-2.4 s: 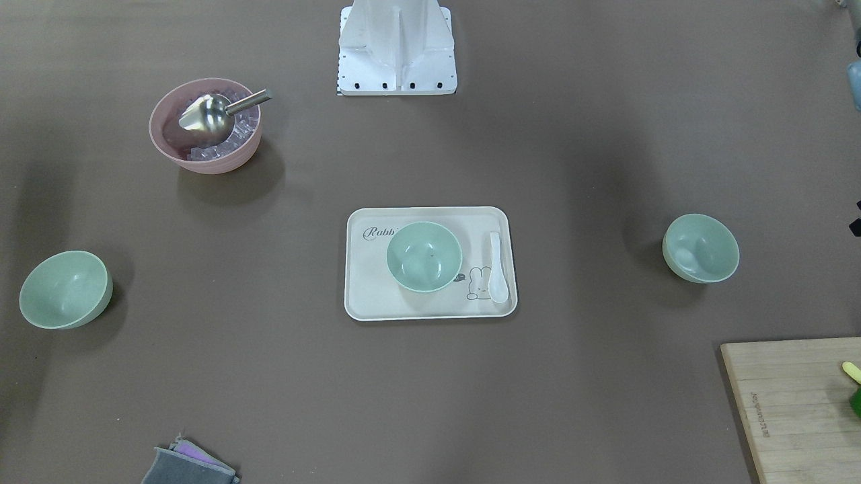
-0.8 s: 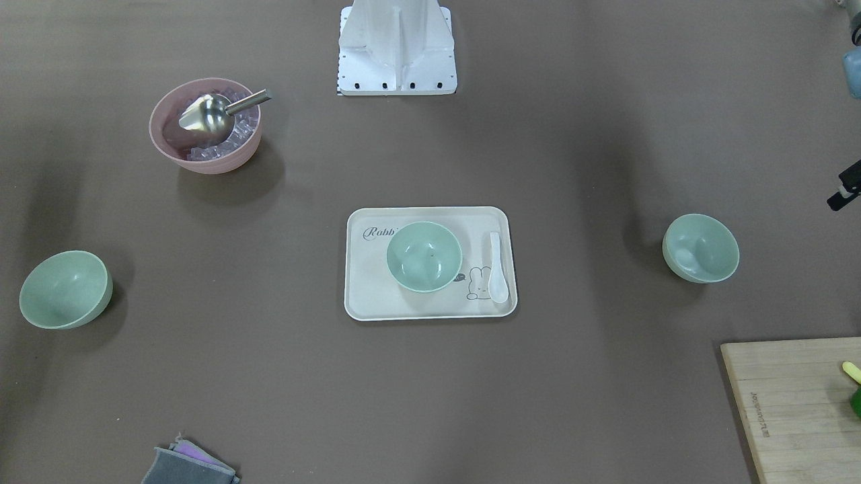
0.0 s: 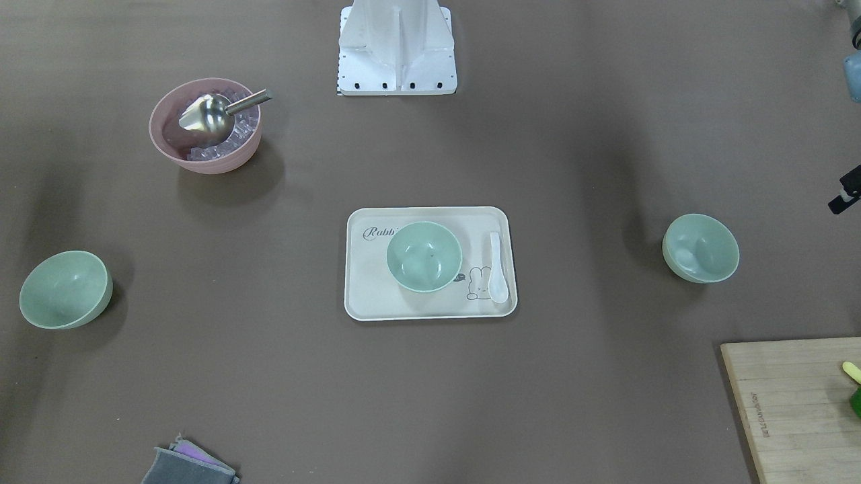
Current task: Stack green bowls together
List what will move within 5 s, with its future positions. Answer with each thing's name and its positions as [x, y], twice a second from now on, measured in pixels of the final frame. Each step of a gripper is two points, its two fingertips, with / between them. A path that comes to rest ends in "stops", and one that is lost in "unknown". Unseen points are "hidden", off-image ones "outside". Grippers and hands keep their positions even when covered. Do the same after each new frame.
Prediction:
light green bowl: [66, 289] [66, 289] [66, 289] [68, 286] [71, 282] [75, 278] [94, 289] [117, 298] [219, 275] [320, 251] [370, 245]
light green bowl: [701, 249] [701, 249] [701, 249] [701, 249] [701, 249] [701, 249] [701, 249] [700, 248] [688, 244] [676, 240] [663, 245]
robot's left gripper: outside/[835, 211] outside/[833, 210] [839, 224]/[795, 224] [806, 230]/[761, 231] [802, 233]/[757, 234] [801, 237]/[756, 238] [787, 240]/[742, 242] [772, 244]/[729, 248] [753, 241]/[719, 244] [712, 234]/[707, 235] [690, 243]/[688, 243]
robot's right gripper: outside outside [3, 285]/outside [53, 284]/outside [54, 283]/[5, 290] [45, 283]/[30, 285] [51, 288]/[48, 288] [112, 296]/[109, 295] [207, 270]/[204, 269] [288, 244]/[285, 244] [348, 231]/[345, 231]

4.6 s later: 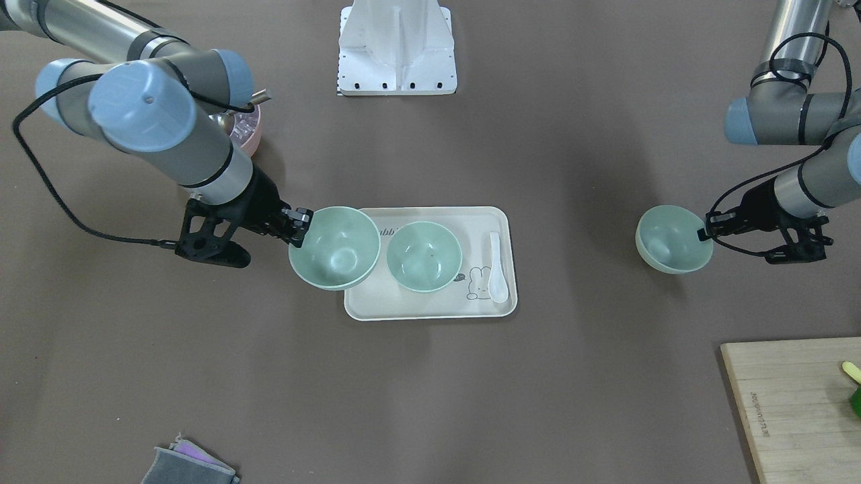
light green bowl: [335, 247] [377, 245] [416, 242] [419, 246] [421, 249] stops
light green bowl: [674, 239] [662, 246] [646, 251] [577, 243] [509, 236] [441, 229] [435, 234] [430, 240] stops
robot's left gripper: [706, 234]/[704, 235] [688, 244]/[686, 244] [675, 248]/[673, 248] [635, 254]/[633, 254] [540, 240]/[539, 240] [481, 219]/[479, 219] [465, 214]/[463, 214] [486, 233]/[457, 236] [597, 240]/[556, 241] [749, 246]/[705, 240] [860, 233]/[808, 224]
robot's right gripper: [298, 241]/[296, 241] [353, 231]/[351, 231] [383, 239]/[381, 239] [401, 241]/[374, 240] [311, 259]/[267, 254] [202, 281]/[161, 277] [162, 288]/[121, 286] [138, 295]/[98, 291] [92, 306]/[51, 305] outside outside

